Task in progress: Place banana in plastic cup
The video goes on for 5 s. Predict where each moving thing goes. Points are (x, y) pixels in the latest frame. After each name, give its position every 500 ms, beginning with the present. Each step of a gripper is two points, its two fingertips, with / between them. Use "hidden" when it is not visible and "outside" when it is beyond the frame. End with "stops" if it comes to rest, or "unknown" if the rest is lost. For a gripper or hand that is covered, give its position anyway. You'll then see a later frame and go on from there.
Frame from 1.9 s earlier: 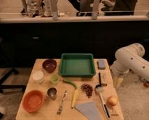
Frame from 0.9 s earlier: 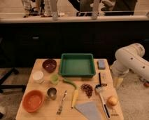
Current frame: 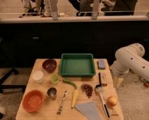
robot's right gripper: (114, 87)/(110, 70) (114, 87)/(110, 70) (114, 87)/(110, 70) (114, 87)/(110, 70) (114, 87)/(110, 70) (114, 87)/(110, 70) (114, 87)/(110, 70) (113, 89)/(106, 72) (110, 91)/(99, 75) (102, 93)/(89, 79) (97, 96)/(82, 85)

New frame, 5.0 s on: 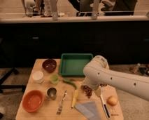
robot's right gripper: (97, 96)/(82, 85) (97, 96)/(82, 85) (96, 96)/(81, 85) (90, 95)/(75, 86) (88, 96)/(74, 86) (86, 97)/(73, 87) (85, 98)/(72, 88) (83, 98)/(70, 89) (81, 99)/(68, 90) stops

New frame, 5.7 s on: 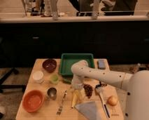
yellow banana: (75, 98) (75, 98) (74, 98) (74, 98) (74, 98) (72, 97) (70, 95) (68, 93) (68, 93) (68, 91) (67, 86)
robot's right gripper: (81, 99)/(68, 91) (81, 99)/(69, 92) (77, 97)/(72, 94) (75, 96)/(74, 95) (75, 96)/(74, 95) (73, 95)/(72, 94) (71, 93)/(70, 92) (69, 90)/(68, 90) (69, 91)/(69, 90) (69, 87)/(68, 87) (68, 84)/(67, 83)

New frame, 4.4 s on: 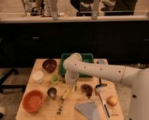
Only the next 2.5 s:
yellow banana: (68, 92) (67, 87) (65, 85) (63, 83) (62, 81) (62, 81)
robot's right gripper: (69, 89)/(69, 88) (68, 84)/(67, 84) (67, 82)/(67, 81) (64, 80)/(63, 80) (63, 79)/(63, 78) (64, 79)/(63, 78)

